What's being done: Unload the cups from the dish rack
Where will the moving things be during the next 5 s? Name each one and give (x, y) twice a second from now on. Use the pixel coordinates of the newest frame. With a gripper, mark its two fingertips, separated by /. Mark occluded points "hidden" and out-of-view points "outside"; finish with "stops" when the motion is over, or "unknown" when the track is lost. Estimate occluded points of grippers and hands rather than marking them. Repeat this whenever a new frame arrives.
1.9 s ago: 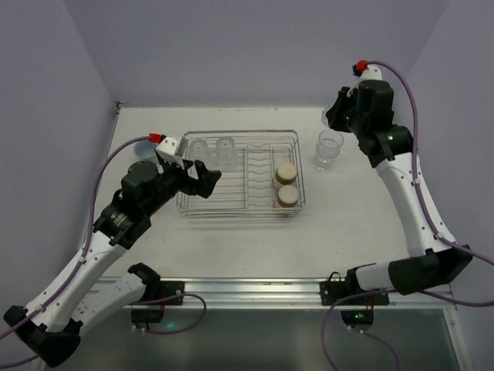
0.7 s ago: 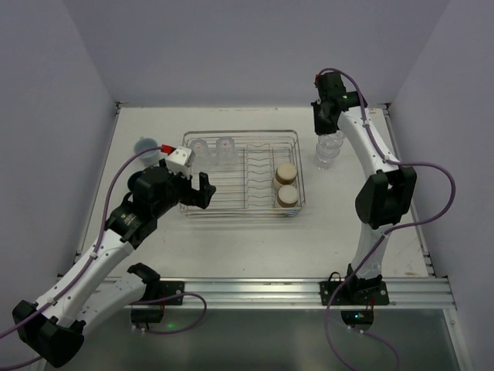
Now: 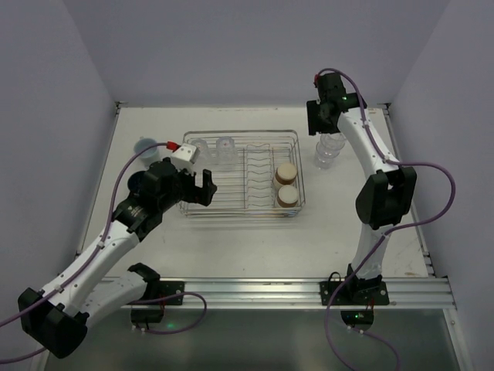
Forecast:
clear plastic cup: (225, 150) (225, 150) hidden hidden hidden (242, 140) (254, 149) (264, 150) (281, 148) (330, 150) (334, 175)
robot's left gripper: (190, 179)/(216, 187) (201, 151)/(227, 155) (218, 136)/(243, 141) (218, 143)/(241, 148) (220, 148)/(238, 152) (230, 134)/(245, 137) (248, 148)/(254, 151) (257, 150)/(261, 151) (244, 141)/(257, 146) (215, 162)/(238, 174) (194, 176)/(220, 187)
robot's right gripper: (315, 133)/(330, 131) (305, 137)/(324, 136) (295, 152)/(310, 151) (293, 150)/(308, 148) (286, 152)/(302, 150) (275, 157)/(285, 158) (265, 160)/(268, 159) (259, 160)/(259, 160) (272, 152)/(272, 152) (323, 157)/(324, 157) (324, 181)/(325, 181)

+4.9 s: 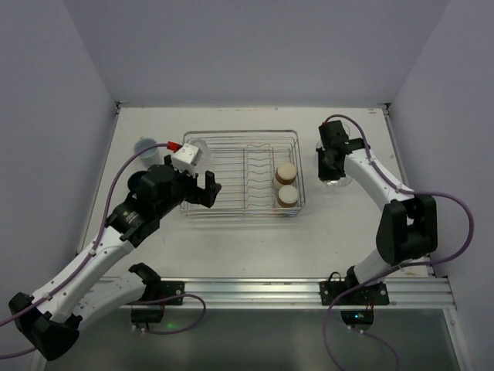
clear plastic cup: (335, 175) (327, 179) (324, 183) stops
clear plastic cup: (200, 152) (200, 152) (200, 152) hidden hidden hidden hidden (244, 155) (251, 159) (255, 159) (281, 156)
robot's left gripper: (195, 175)/(220, 186) (194, 177)/(220, 187) (196, 176)/(222, 187) (197, 156)/(225, 163) (182, 148)/(209, 148) (190, 148)/(214, 149) (197, 151)/(216, 151) (225, 147)/(239, 149) (245, 159)/(251, 162) (248, 160)/(253, 162) (207, 152)/(229, 161)
robot's right gripper: (325, 179)/(326, 179) (317, 178)/(319, 178) (310, 184)/(319, 184) (311, 166)/(328, 167) (300, 175)/(315, 173) (293, 179)/(307, 176) (288, 177)/(302, 174) (270, 176)/(280, 174) (260, 176)/(264, 173) (255, 173)/(255, 173) (277, 164)/(277, 164)

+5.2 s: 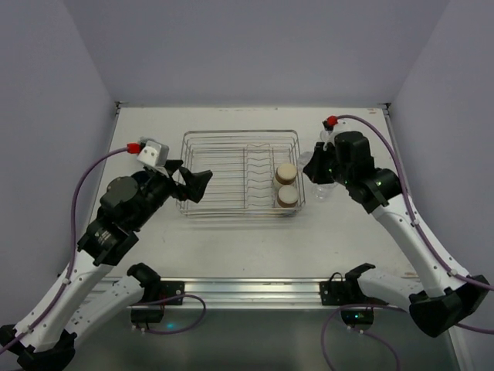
clear plastic cup: (313, 163) (326, 169) (329, 172) stops
robot's left gripper: (185, 162)/(211, 173) (184, 177)/(209, 189) (180, 176)/(206, 188) (180, 176)/(206, 187) (181, 176)/(206, 187) (182, 176)/(207, 187) (188, 177)/(213, 189) (232, 183)/(250, 194) (286, 179)/(308, 196) (279, 184)/(300, 200) (279, 185)/(295, 197)
robot's right gripper: (306, 169)/(307, 169) (324, 166)/(324, 166) (320, 170)/(320, 170) (319, 172)/(320, 172) (319, 174)/(320, 174) (319, 176)/(320, 176) (314, 176)/(323, 175) (308, 161)/(325, 162) (325, 174)/(339, 173) (327, 179)/(340, 178) (321, 178)/(337, 178)

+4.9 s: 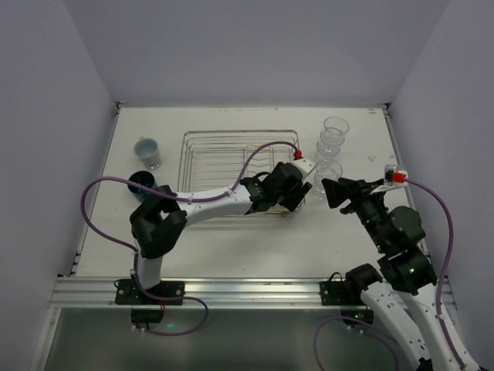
cream cup with brown band: hidden (282, 182) (280, 175) (277, 176) (275, 181) (263, 209) hidden hidden (250, 239) stops
robot's left gripper: (281, 185)/(297, 198) (271, 165)/(289, 176) (256, 159)/(271, 166) (264, 168)/(273, 176) (259, 167)/(271, 180) (207, 155)/(234, 166) (163, 165)/(195, 171) (163, 167)/(195, 172) (176, 164)/(207, 171) (250, 162)/(272, 177) (280, 160)/(296, 178)
robot's right gripper: (324, 178)/(338, 177) (315, 178)/(333, 177) (289, 184)/(301, 180) (279, 187)/(283, 182) (274, 190)/(274, 189) (251, 215)/(251, 214) (244, 242)/(245, 242) (242, 252)/(247, 247) (233, 246)/(247, 233) (291, 208)/(291, 208) (309, 200)/(309, 200)

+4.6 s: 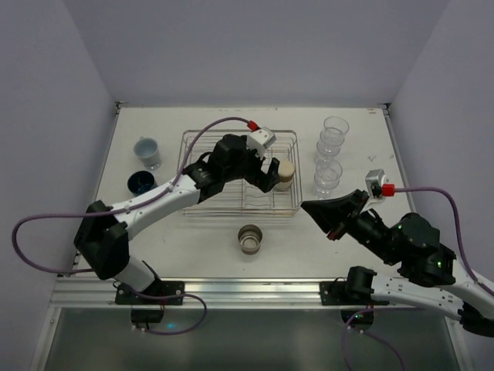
cream cup with brown band: (283, 175) (283, 175) (283, 175) (282, 173) (274, 160) (259, 164) (252, 176) (251, 178) (252, 178) (258, 185) (245, 206)
robot's left gripper: (261, 162)/(280, 179) (282, 159)/(298, 177) (279, 164)/(294, 180) (278, 167)/(290, 179) (269, 145)/(285, 157) (244, 160)/(256, 169) (243, 173)/(248, 178) (248, 178)/(249, 182) (246, 178)/(246, 182) (224, 169)/(240, 178) (166, 162)/(195, 167)
robot's right gripper: (300, 202)/(300, 202) (310, 200)/(310, 200) (309, 200)/(309, 200) (305, 201)/(306, 201) (291, 202)/(294, 201) (264, 199)/(271, 191) (258, 200)/(265, 190) (251, 196)/(256, 186) (245, 194)/(246, 192) (252, 199)/(253, 198) (242, 217)/(243, 216)

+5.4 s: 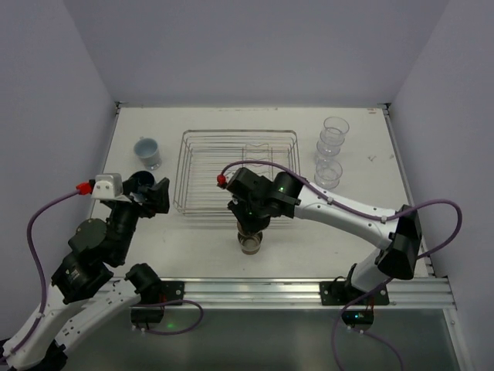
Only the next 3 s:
cream cup with brown band: (250, 225) (250, 232) stops
robot's left gripper: (136, 178)/(168, 179) (130, 182)/(161, 182) (127, 183)/(158, 183) (127, 184)/(158, 183) (127, 184)/(158, 183) (152, 174)/(183, 179) (141, 155)/(173, 160)
robot's right gripper: (246, 232)/(247, 231) (244, 237)/(245, 236) (246, 240)/(247, 238) (245, 243)/(247, 242) (234, 239)/(245, 231) (265, 194)/(291, 178) (327, 164)/(354, 159)

